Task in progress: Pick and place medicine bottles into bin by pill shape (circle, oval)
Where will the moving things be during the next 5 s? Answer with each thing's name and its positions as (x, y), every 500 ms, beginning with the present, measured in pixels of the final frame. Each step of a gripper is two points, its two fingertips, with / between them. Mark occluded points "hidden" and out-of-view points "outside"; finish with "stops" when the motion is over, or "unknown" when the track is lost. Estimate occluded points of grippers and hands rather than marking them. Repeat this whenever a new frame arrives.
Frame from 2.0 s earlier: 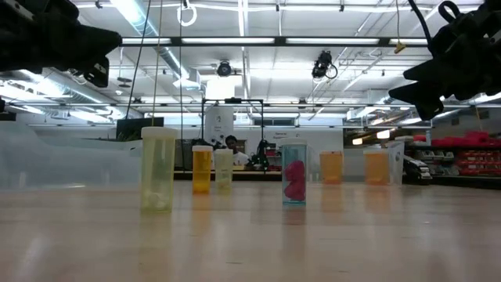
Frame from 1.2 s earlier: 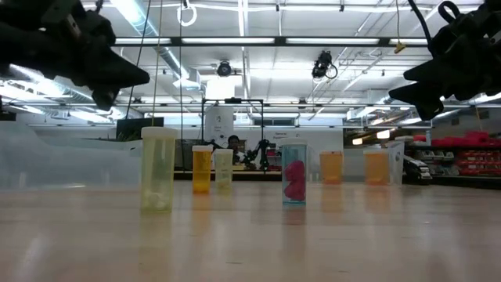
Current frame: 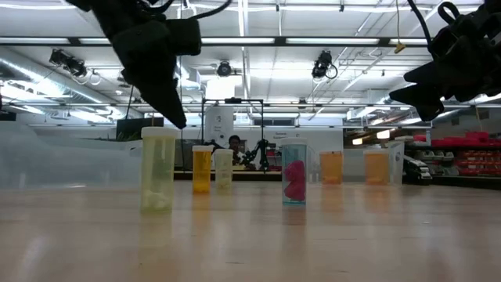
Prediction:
orange pill bottle: (202, 170) (202, 170) (202, 170) (197, 164) (185, 148) (141, 123) (119, 131) (107, 157) (108, 166) stops
robot's left gripper: (184, 127)/(185, 124) (195, 147)/(195, 150) (202, 161)/(202, 162) (201, 162)/(202, 162) (183, 139)/(182, 138) (136, 114)/(134, 113) (116, 125)/(112, 129) (114, 142)/(113, 146) (107, 159)/(110, 161) (108, 160)/(113, 162) (100, 149)/(107, 151)

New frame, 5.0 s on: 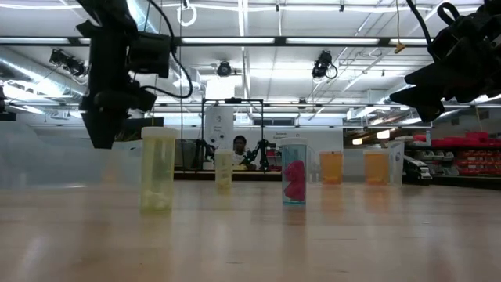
pale yellow pill bottle: (224, 169) (224, 169) (224, 169) (224, 169) (224, 169) (223, 168) (216, 156) (194, 128) (166, 104) (152, 97) (150, 96)
robot's left gripper: (100, 149)/(107, 151) (176, 114)/(185, 107) (213, 118)/(222, 109) (235, 131)/(241, 129) (231, 158)/(236, 161) (227, 159)/(230, 161) (220, 143)/(221, 143) (196, 119)/(195, 118) (168, 89)/(166, 89) (151, 81)/(149, 84) (150, 79)/(148, 83)

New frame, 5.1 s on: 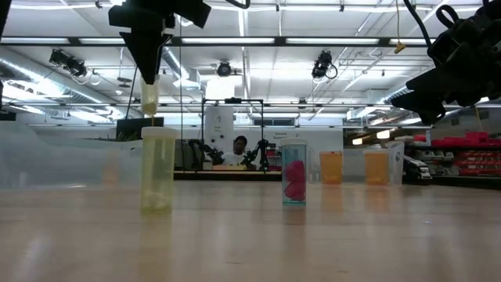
pale yellow pill bottle: (149, 96) (113, 110) (110, 149) (115, 163) (118, 166) stops
yellow bottle with white pills: (158, 170) (158, 170) (158, 170) (158, 170) (158, 170) (158, 170) (158, 170) (159, 170) (160, 170) (159, 170) (129, 153)
robot's left gripper: (151, 79)/(148, 83) (114, 98)/(113, 101) (111, 134)/(113, 136) (115, 145)/(118, 147) (114, 140)/(117, 143) (151, 116)/(156, 110) (152, 125)/(144, 113) (160, 141)/(142, 136) (169, 142)/(152, 138) (167, 141)/(156, 138) (146, 117)/(134, 114)

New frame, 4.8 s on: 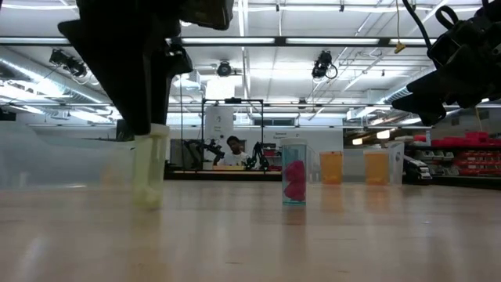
yellow bottle with white pills: (150, 166) (98, 132) (91, 102) (71, 105) (45, 135) (38, 146) (30, 157) (19, 170) (6, 178) stops
robot's left gripper: (159, 135)/(146, 133) (109, 108)/(95, 108) (103, 70)/(95, 71) (69, 91)/(65, 94) (38, 121)/(39, 122) (31, 132)/(33, 133) (29, 132)/(31, 133) (28, 132)/(29, 134) (20, 137)/(17, 138) (10, 156)/outside (16, 160)/(5, 162)

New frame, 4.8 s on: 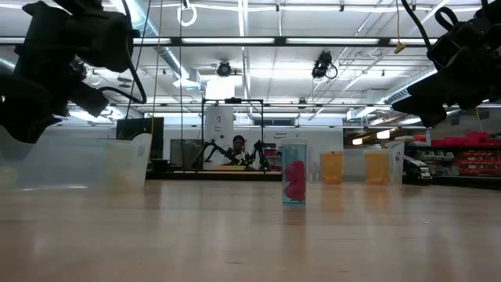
orange pill bottle: (114, 167) (111, 168) (108, 169) (105, 170) (104, 172) (102, 178) stops
pale yellow pill bottle: (121, 166) (117, 167) (113, 168) (111, 169) (110, 170) (105, 177) (100, 180) stops
yellow bottle with white pills: (2, 179) (2, 178) (1, 178) (1, 178) (1, 179) (3, 179) (8, 179) (16, 173) (63, 153) (103, 119) (122, 88)
translucent plastic bin: (66, 159) (62, 159) (58, 160) (56, 160) (56, 160) (58, 160) stops
robot's left gripper: (15, 159)/(6, 161) (11, 172)/outside (40, 153)/(31, 156) (2, 146)/(13, 156) outside (5, 176)/(25, 184) (17, 179)/(31, 186) (19, 175)/(29, 180) (77, 152)/(82, 156) (112, 115)/(115, 117) (130, 90)/(133, 89)

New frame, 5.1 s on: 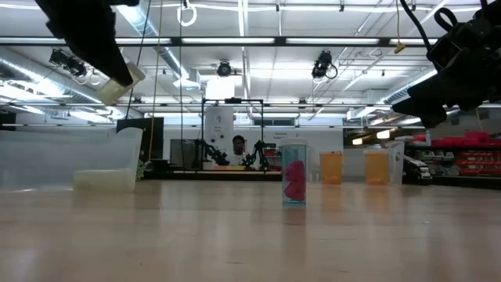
yellow bottle with white pills: (121, 84) (132, 52) (188, 16) (210, 3) (218, 2) (224, 0) (224, 0) (226, 0) (228, 0) (229, 0) (232, 3)
robot's left gripper: (130, 84)/(131, 82) (146, 52)/(141, 48) outside outside outside outside outside outside outside outside outside
robot's right gripper: (404, 96)/(392, 110) (392, 52)/(381, 71) (363, 38)/(357, 58) (297, 24)/(296, 43) outside outside outside outside outside outside outside

